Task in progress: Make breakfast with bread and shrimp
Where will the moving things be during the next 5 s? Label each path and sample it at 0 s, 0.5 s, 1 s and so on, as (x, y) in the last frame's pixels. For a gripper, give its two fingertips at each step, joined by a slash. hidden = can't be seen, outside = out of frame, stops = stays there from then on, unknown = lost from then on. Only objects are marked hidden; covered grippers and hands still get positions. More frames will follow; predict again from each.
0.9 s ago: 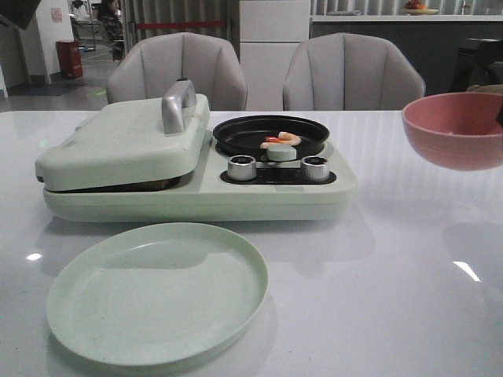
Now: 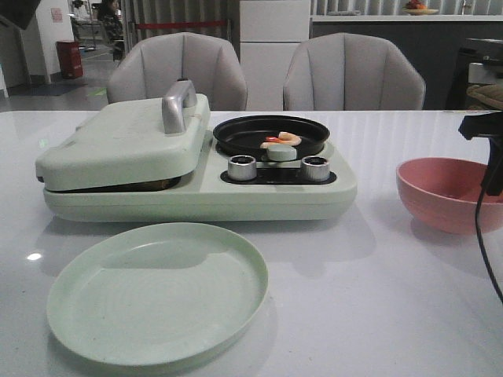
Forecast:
right gripper: (492, 194)/(501, 200) (483, 93)/(501, 91) outside outside outside outside outside outside outside outside outside

